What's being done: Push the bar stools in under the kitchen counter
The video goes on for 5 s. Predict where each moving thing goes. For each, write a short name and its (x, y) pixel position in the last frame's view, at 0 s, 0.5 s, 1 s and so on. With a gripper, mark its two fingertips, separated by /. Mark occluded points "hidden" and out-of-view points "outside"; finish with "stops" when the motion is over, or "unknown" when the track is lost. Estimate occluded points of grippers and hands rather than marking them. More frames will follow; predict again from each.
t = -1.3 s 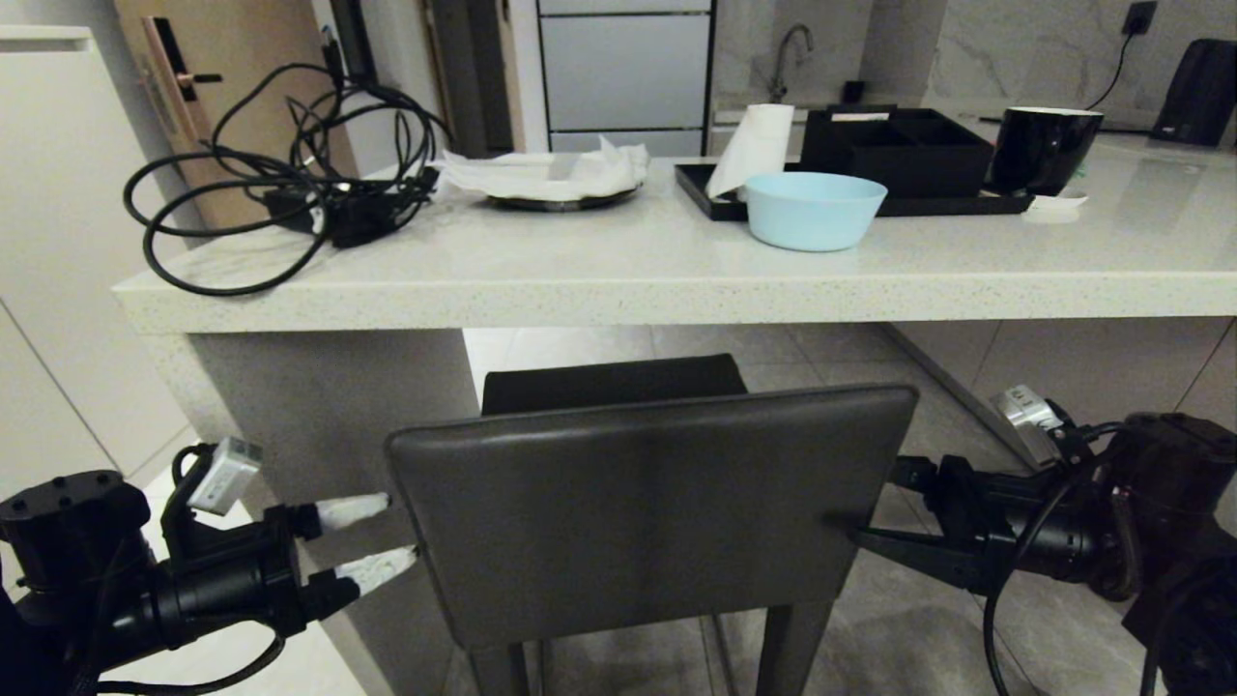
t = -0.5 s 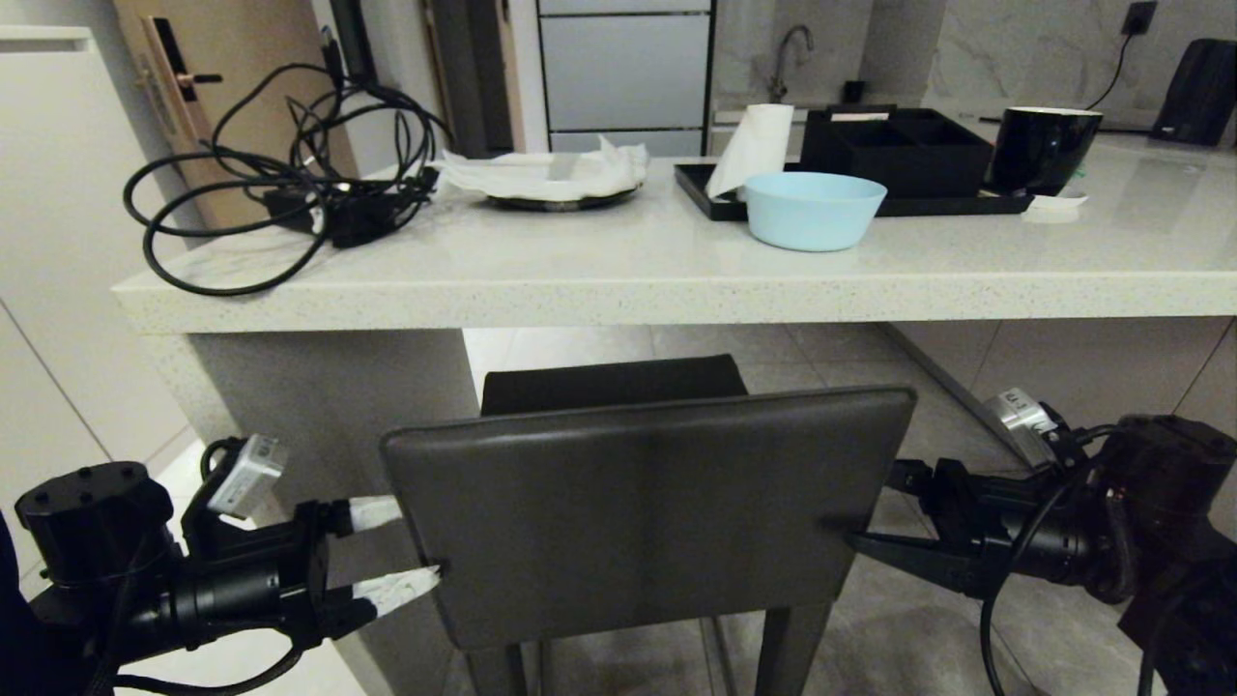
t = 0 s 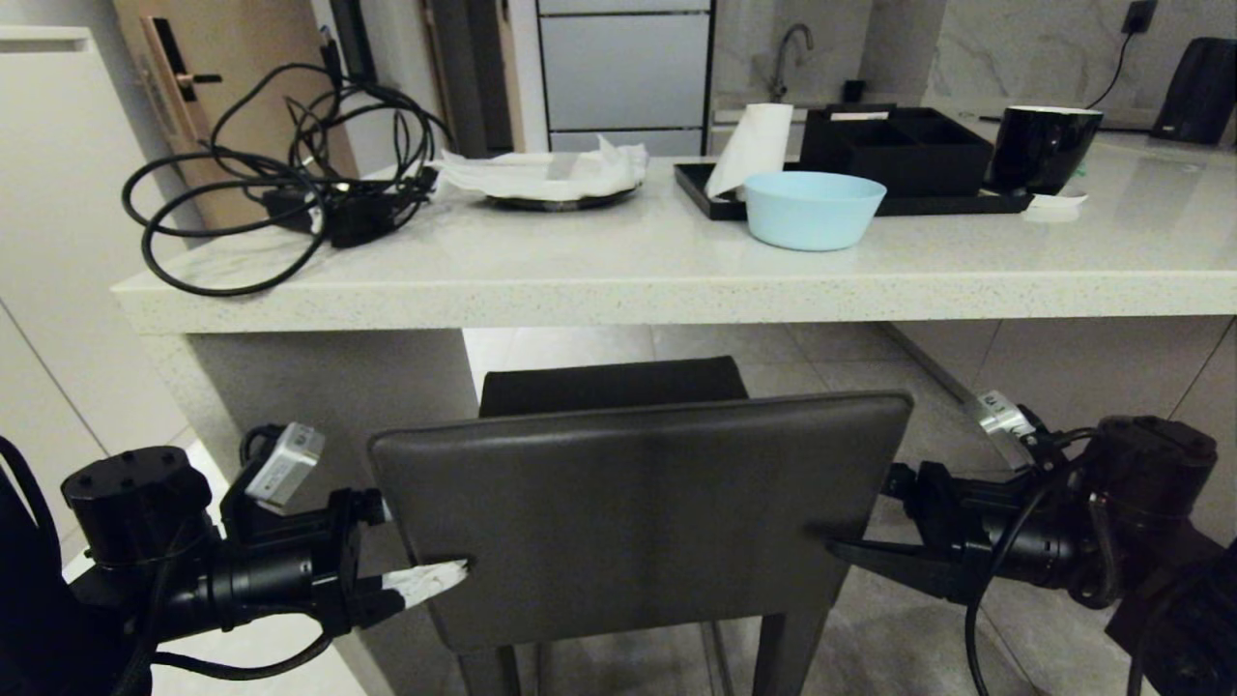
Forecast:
teal padded bar stool: hidden hidden hidden (1204, 575) (1156, 549) (1119, 526) (1090, 505) stops
robot's left gripper: (452, 482)/(463, 558) (439, 482)/(457, 552) (441, 490)/(463, 559) (442, 494)/(467, 563) (446, 495)/(471, 566) (446, 498)/(470, 571) (444, 499)/(468, 573) (443, 495)/(467, 570) (453, 494)/(475, 579) (503, 544)/(512, 673) (501, 542)/(511, 669)
robot's right gripper: (829, 542)/(816, 465) (808, 576)/(794, 486) (808, 576)/(795, 486) (807, 577)/(795, 487) (807, 577)/(795, 487) (807, 578)/(796, 488) (809, 585)/(797, 494) (810, 583)/(798, 492) (809, 546)/(812, 471) (798, 475)/(821, 426) (792, 473)/(819, 427)

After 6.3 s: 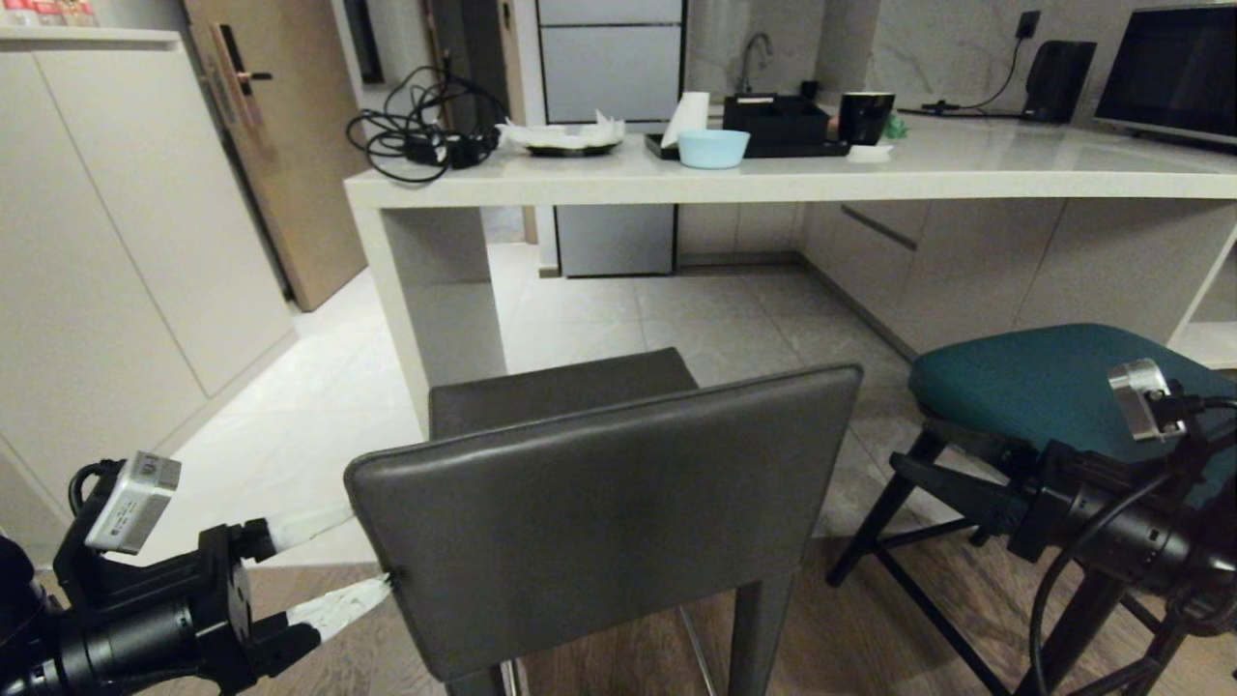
robot's left gripper: (352, 497)/(383, 572) (221, 443)/(283, 470) (59, 412)/(188, 391) (41, 431)/(177, 421) outside/(71, 500) outside outside outside outside outside outside
robot's right gripper: (897, 447)/(931, 411) (973, 383)/(1048, 371) (1091, 351)/(1222, 367) (1178, 354)/outside outside outside outside outside outside outside outside

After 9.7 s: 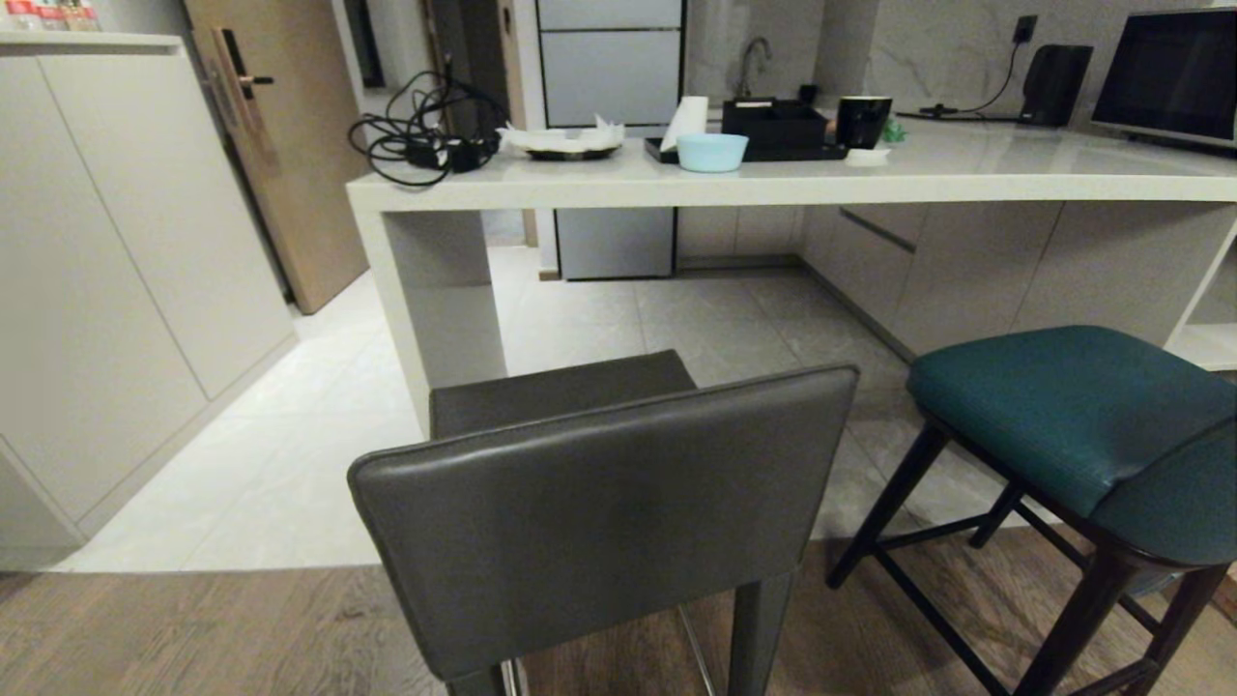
grey leather bar stool: (605, 543) (605, 543) (605, 543) (605, 543) (605, 543) (597, 525) (547, 521) (497, 516) (417, 514) (331, 514) (269, 514)
teal padded bar stool: (1086, 503) (1086, 503) (1086, 503) (1086, 503) (1086, 503) (1062, 492) (1038, 489) (1014, 485) (984, 482) (942, 478) (884, 475)

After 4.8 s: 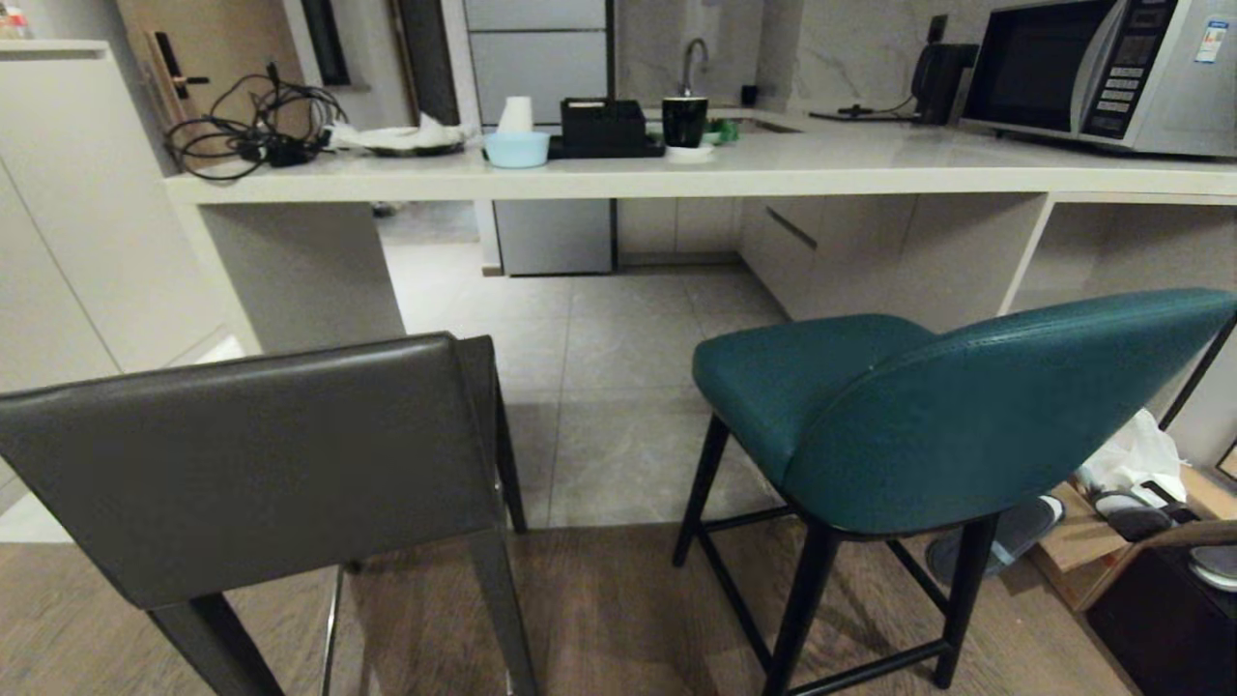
grey leather bar stool: (286, 514) (243, 513) (199, 512) (159, 512) (138, 512) (121, 519) (106, 536) stops
teal padded bar stool: (912, 476) (843, 474) (773, 472) (702, 472) (657, 473) (628, 480) (633, 515) stops
robot's left gripper: outside outside outside outside outside outside outside outside outside (39, 512)/(43, 512) (246, 399)/(250, 399)
robot's right gripper: outside outside outside outside outside outside outside outside outside (1213, 530)/(1215, 529) (972, 361)/(974, 361)

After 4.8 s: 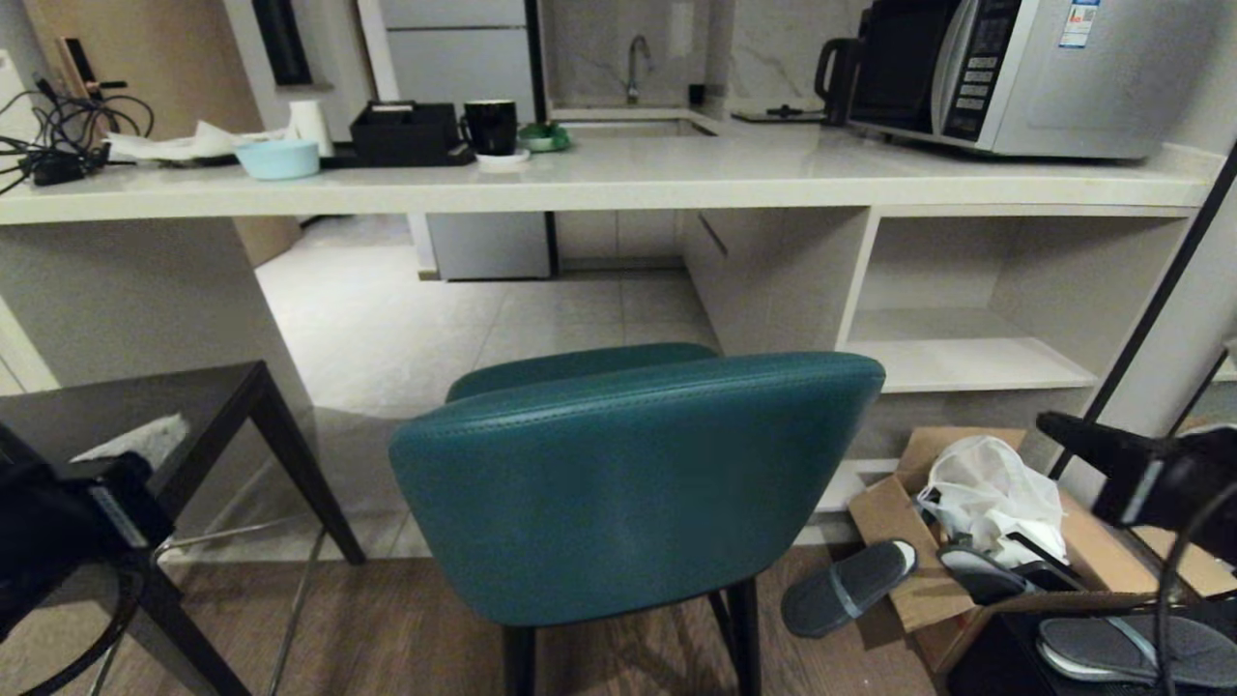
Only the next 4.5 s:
grey leather bar stool: (104, 537) (104, 537) (104, 537) (104, 537) (104, 537) (104, 537) (104, 537) (104, 537) (93, 554) (81, 570)
teal padded bar stool: (634, 520) (634, 520) (625, 518) (618, 511) (623, 503) (621, 501) (618, 499) (618, 501) (619, 492) (620, 484)
robot's left gripper: (169, 410)/(173, 410) (345, 414)/(349, 413) (391, 441)/(394, 441) (408, 410)/(411, 410) (422, 396)/(425, 396) (418, 383)/(422, 383) (413, 402)/(416, 402) stops
robot's right gripper: (1053, 408)/(1055, 408) (890, 334)/(891, 334) (834, 348)/(836, 348) (798, 365)/(799, 365) (797, 372)/(798, 371) stops

